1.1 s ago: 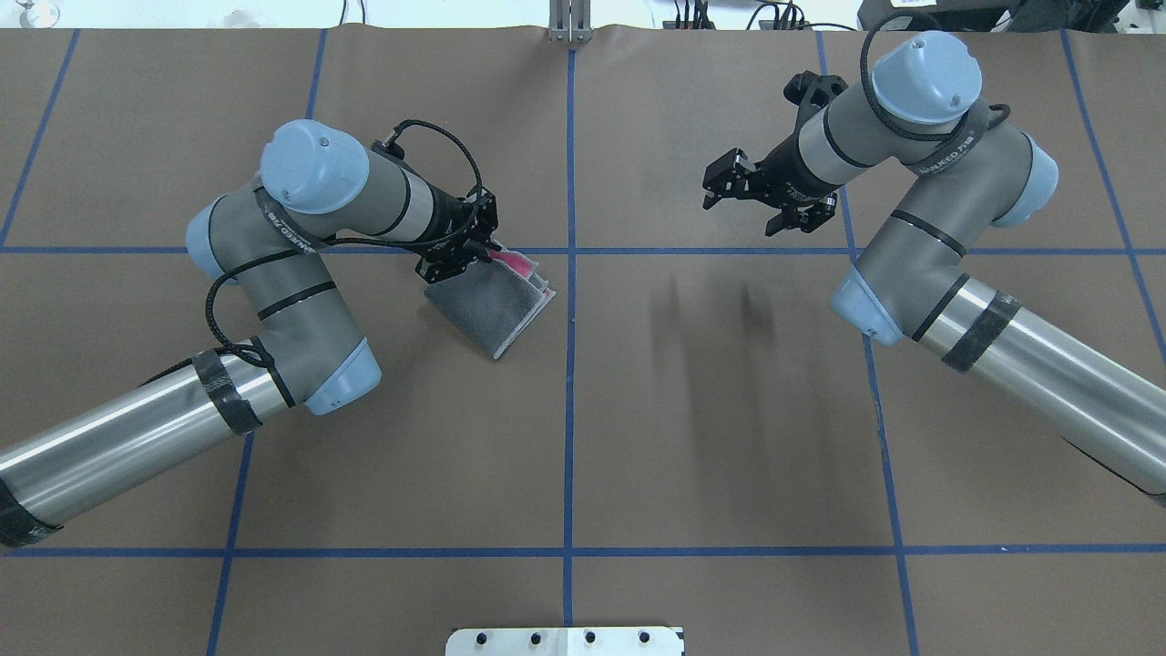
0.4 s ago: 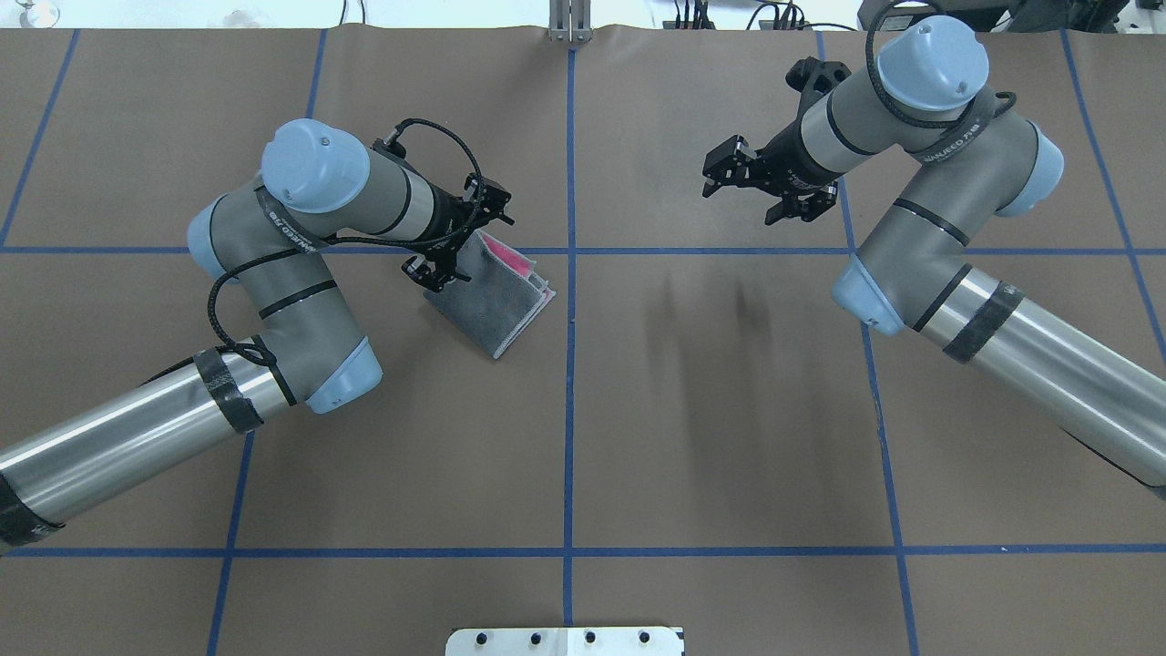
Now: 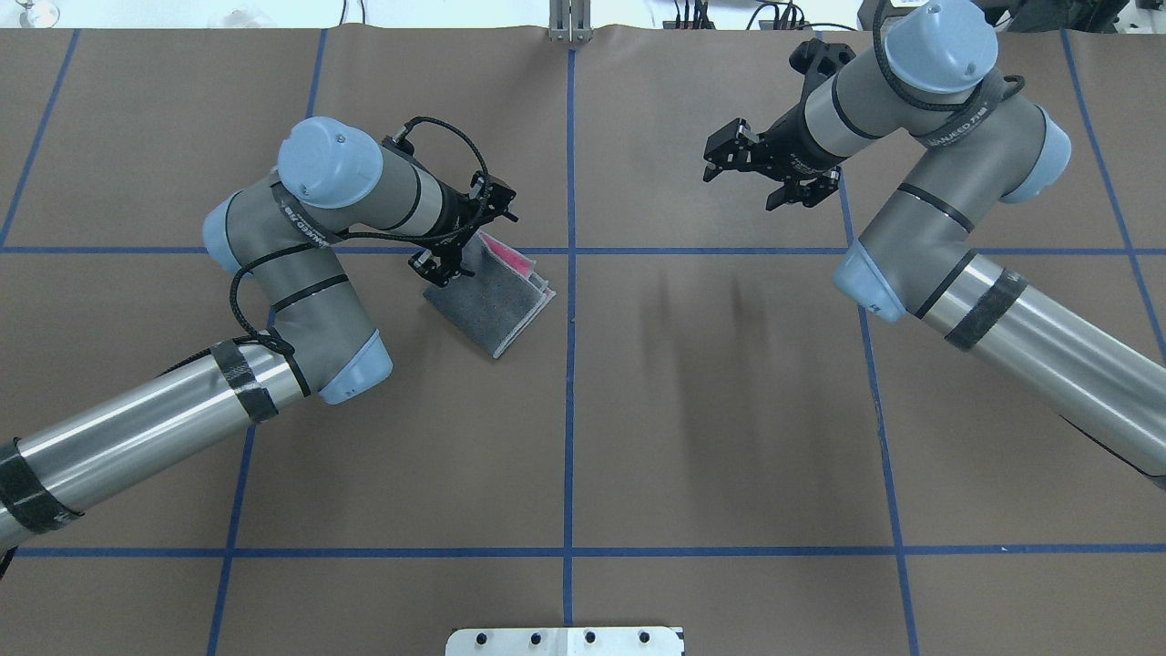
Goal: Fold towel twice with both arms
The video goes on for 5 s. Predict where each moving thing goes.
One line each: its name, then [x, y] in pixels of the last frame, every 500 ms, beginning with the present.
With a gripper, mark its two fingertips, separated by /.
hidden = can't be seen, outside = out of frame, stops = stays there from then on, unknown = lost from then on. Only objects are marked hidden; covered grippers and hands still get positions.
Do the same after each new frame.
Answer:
robot's left gripper: [472, 270]/[511, 220] [473, 244]/[512, 195] [461, 230]/[500, 182] [432, 180]/[477, 136] [315, 104]/[375, 79] [163, 30]/[241, 31] outside/[37, 32] outside outside outside outside
robot's right gripper: [709, 178]/[766, 204] [714, 167]/[772, 194] [720, 158]/[778, 186] [754, 142]/[813, 164] [878, 117]/[946, 118] [1036, 104]/[1111, 80] outside outside outside outside outside

